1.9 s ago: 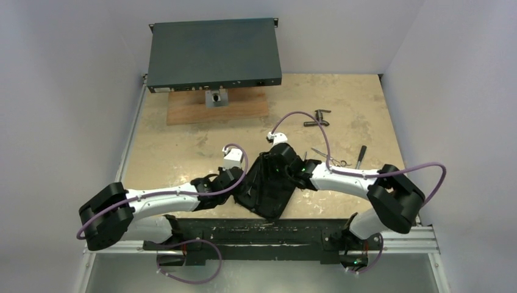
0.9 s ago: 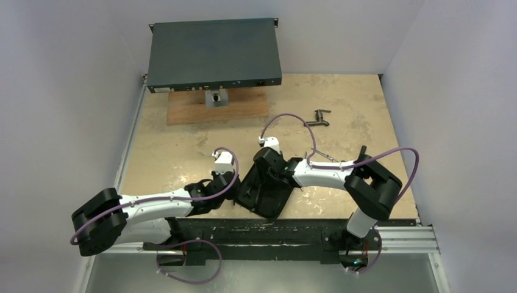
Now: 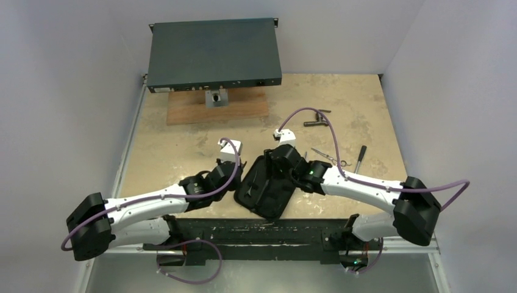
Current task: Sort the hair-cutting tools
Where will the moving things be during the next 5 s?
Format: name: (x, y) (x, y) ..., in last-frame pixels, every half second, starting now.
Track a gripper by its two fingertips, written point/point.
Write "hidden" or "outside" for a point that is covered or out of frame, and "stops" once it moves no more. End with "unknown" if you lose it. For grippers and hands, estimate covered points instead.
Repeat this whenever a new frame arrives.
robot's left gripper: (241, 169)/(242, 169) (265, 157)/(266, 157) (273, 157)/(274, 157) (275, 157)/(275, 158) (272, 156)/(273, 157) (269, 161)/(270, 161) (265, 164)/(266, 165) (264, 167)/(265, 168) (263, 172)/(263, 173) (259, 175)/(260, 175) (254, 174)/(259, 178)
robot's right gripper: (265, 168)/(279, 165) (283, 177)/(297, 176) (290, 187)/(304, 188) (289, 190)/(301, 192) (286, 187)/(299, 190) (285, 187)/(297, 190) (284, 187)/(295, 190) (283, 186)/(292, 188) stops

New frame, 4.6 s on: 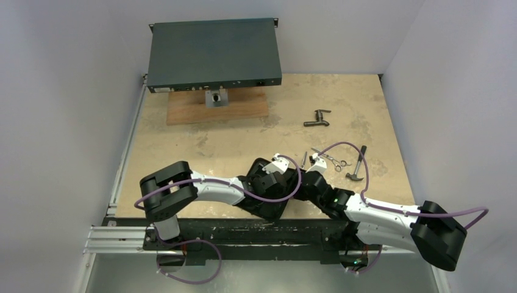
black zip tool case: (266, 189) (265, 190) (265, 190) (265, 191) (265, 191) (265, 191) (265, 192) (265, 192) (265, 193) (264, 194) (254, 195)
robot's left gripper: (259, 175)/(260, 176) (253, 174)/(260, 179) (259, 167)/(265, 171) (264, 159)/(265, 160) (264, 161)/(265, 162) (261, 165)/(261, 165) (258, 170)/(259, 171) (257, 174)/(258, 175) (249, 161)/(259, 166) (224, 177)/(235, 178) (218, 173)/(229, 174)
robot's right gripper: (282, 185)/(291, 187) (282, 184)/(291, 187) (282, 184)/(291, 186) (282, 184)/(291, 186) (282, 183)/(291, 186) (282, 183)/(291, 186) (282, 183)/(291, 186) (283, 184)/(291, 186) (284, 182)/(295, 185) (284, 182)/(291, 183) (270, 180)/(274, 180)

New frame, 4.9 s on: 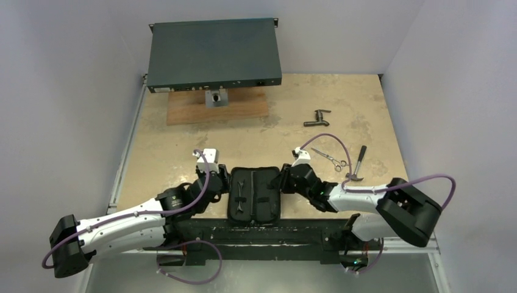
robot's right gripper: (272, 181)/(277, 181) (255, 170)/(265, 170) (277, 152)/(289, 154) (294, 170)/(305, 172) (295, 176)/(303, 178) (296, 178)/(302, 179) (298, 177)/(300, 177) (301, 172)/(304, 173) (296, 162)/(305, 163) (295, 161)/(303, 162) (297, 160)/(300, 160)

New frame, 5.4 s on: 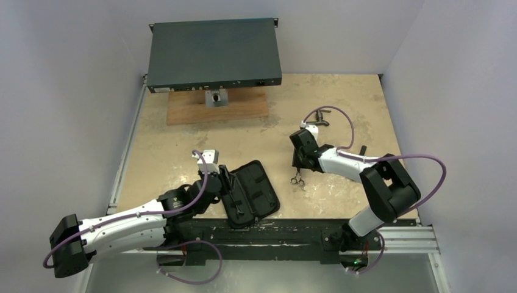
silver hair scissors: (298, 169) (298, 168) (299, 166) (290, 168) (274, 198) (271, 213) stops
robot's left gripper: (225, 175)/(234, 175) (225, 175)/(234, 175) (224, 175)/(233, 175) (225, 173)/(234, 173) (225, 173)/(234, 173) (223, 174)/(232, 173) (222, 175)/(231, 175) (217, 179)/(229, 177) (212, 187)/(223, 184) (221, 187)/(224, 185) (224, 182)/(225, 181)
robot's right gripper: (296, 161)/(302, 162) (295, 164)/(302, 165) (298, 165)/(300, 165) (290, 162)/(292, 161) (268, 191)/(270, 190) (268, 208)/(270, 207) (269, 214)/(271, 213) (268, 213)/(269, 212) (272, 212)/(273, 211) stops

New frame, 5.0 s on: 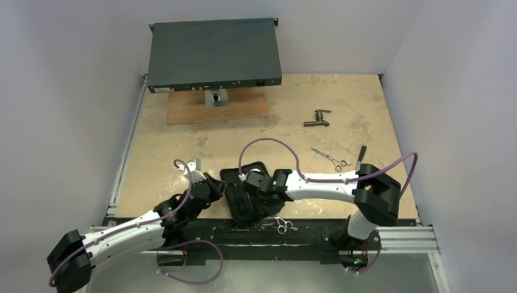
black zip tool case: (250, 193) (249, 193) (248, 193) (244, 192) stops
silver hair scissors: (274, 216) (274, 215) (271, 212) (269, 211) (268, 211) (268, 211) (268, 211) (268, 210) (264, 203) (268, 210) (266, 209)
robot's left gripper: (224, 182)/(225, 181) (223, 182)/(223, 182) (222, 182)/(223, 182) (219, 183)/(220, 182) (213, 182)/(214, 182) (214, 182)/(215, 182) (214, 182)/(215, 181) (214, 182)/(215, 181) (216, 180)/(217, 180) stops
robot's right gripper: (273, 211)/(274, 210) (273, 211)/(274, 210) (270, 209)/(271, 208) (265, 210)/(270, 205) (269, 205)/(275, 200) (269, 213)/(277, 206) (269, 214)/(276, 208) (271, 210)/(273, 209) (264, 201)/(265, 200) (270, 212)/(272, 210) (267, 212)/(269, 211)

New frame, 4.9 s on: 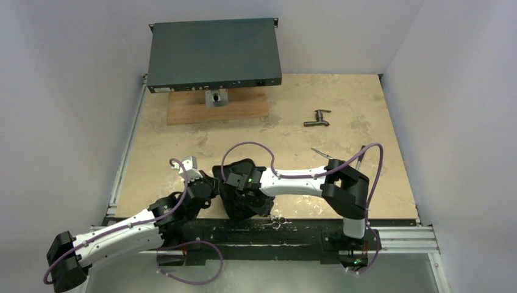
black zip tool case: (242, 189) (242, 189) (242, 189) (242, 189) (242, 187) (242, 185) stops
silver hair scissors: (267, 210) (266, 203) (266, 204) (266, 204) (265, 203) (261, 199) (259, 194) (258, 192) (260, 193) (262, 194) (264, 194)
robot's right gripper: (267, 212)/(268, 211) (266, 204)/(267, 202) (266, 204)/(267, 202) (266, 204)/(267, 203) (266, 202)/(267, 201) (262, 198)/(263, 196) (260, 192)/(261, 191) (260, 190)/(261, 189) (259, 186)/(260, 185) (259, 182)/(260, 180) (252, 177)/(256, 174)

